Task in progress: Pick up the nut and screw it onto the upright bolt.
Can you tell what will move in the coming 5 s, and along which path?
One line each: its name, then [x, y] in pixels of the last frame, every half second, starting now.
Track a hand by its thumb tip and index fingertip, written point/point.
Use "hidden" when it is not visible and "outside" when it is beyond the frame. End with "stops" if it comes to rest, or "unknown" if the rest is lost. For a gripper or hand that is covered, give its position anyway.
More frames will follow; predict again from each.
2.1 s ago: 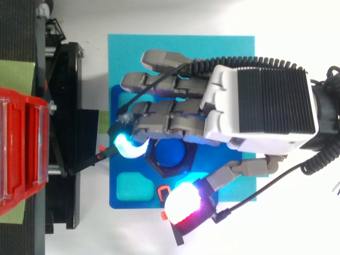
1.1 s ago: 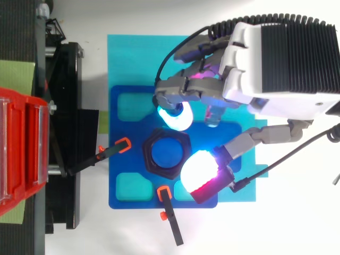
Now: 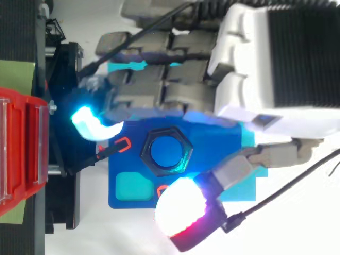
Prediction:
five-fingered robot hand: [179, 206]/[97, 126] [185, 198]/[116, 124] [192, 190]/[135, 122] [197, 181]/[153, 120] [197, 168]/[167, 112] [196, 155]/[181, 105] [187, 175]/[142, 112] [180, 201]/[108, 132] [183, 209]/[112, 148] [188, 194]/[127, 137] [189, 187]/[139, 128]

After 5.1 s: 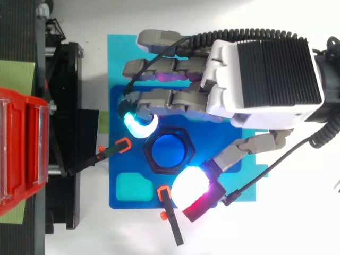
five-fingered robot hand: [189, 186]/[141, 126] [192, 169]/[155, 117] [186, 171]/[127, 107] [180, 172]/[100, 98] [176, 188]/[86, 113] [179, 205]/[102, 145] [188, 197]/[124, 145] [190, 192]/[131, 141] [191, 185]/[140, 132] [195, 172]/[159, 124] [209, 151]/[189, 110]

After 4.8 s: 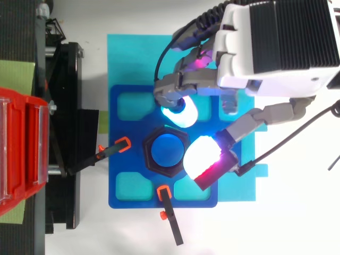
five-fingered robot hand: [201, 156]/[181, 115] [215, 153]/[176, 101] [213, 169]/[145, 104] [196, 195]/[133, 140] [186, 209]/[127, 159] [186, 204]/[130, 156] [188, 202]/[132, 149] [190, 194]/[135, 138] [194, 189]/[141, 132] [208, 183]/[156, 125] [224, 179]/[189, 126]

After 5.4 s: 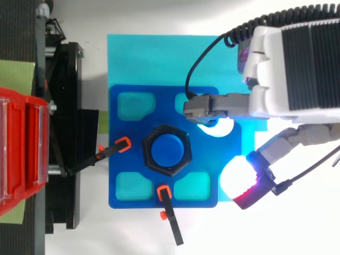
five-fingered robot hand: [237, 176]/[216, 126] [234, 198]/[173, 121] [208, 243]/[129, 158] [198, 252]/[119, 171] [188, 242]/[120, 169] [192, 225]/[132, 161] [189, 218]/[131, 155] [180, 216]/[123, 155] [180, 214]/[127, 155] [185, 201]/[139, 145] [195, 171]/[162, 121]

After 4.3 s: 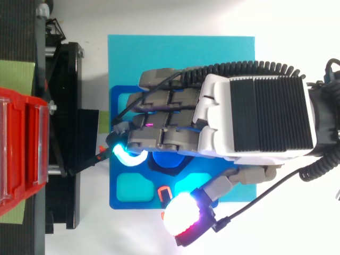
five-fingered robot hand: [181, 213]/[130, 155] [191, 183]/[153, 130] [201, 154]/[176, 106] [199, 144]/[151, 85] [183, 181]/[103, 122] [180, 200]/[99, 149] [182, 204]/[110, 158] [187, 200]/[125, 150] [188, 194]/[134, 138] [191, 181]/[145, 124] [191, 170]/[152, 119]

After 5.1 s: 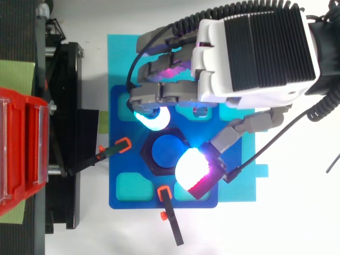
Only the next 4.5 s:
five-fingered robot hand: [191, 168]/[153, 119] [191, 157]/[167, 112] [190, 167]/[146, 121] [189, 177]/[124, 130] [189, 186]/[114, 140] [191, 193]/[119, 149] [193, 187]/[125, 144] [194, 178]/[132, 136] [197, 167]/[145, 123] [201, 150]/[169, 111]

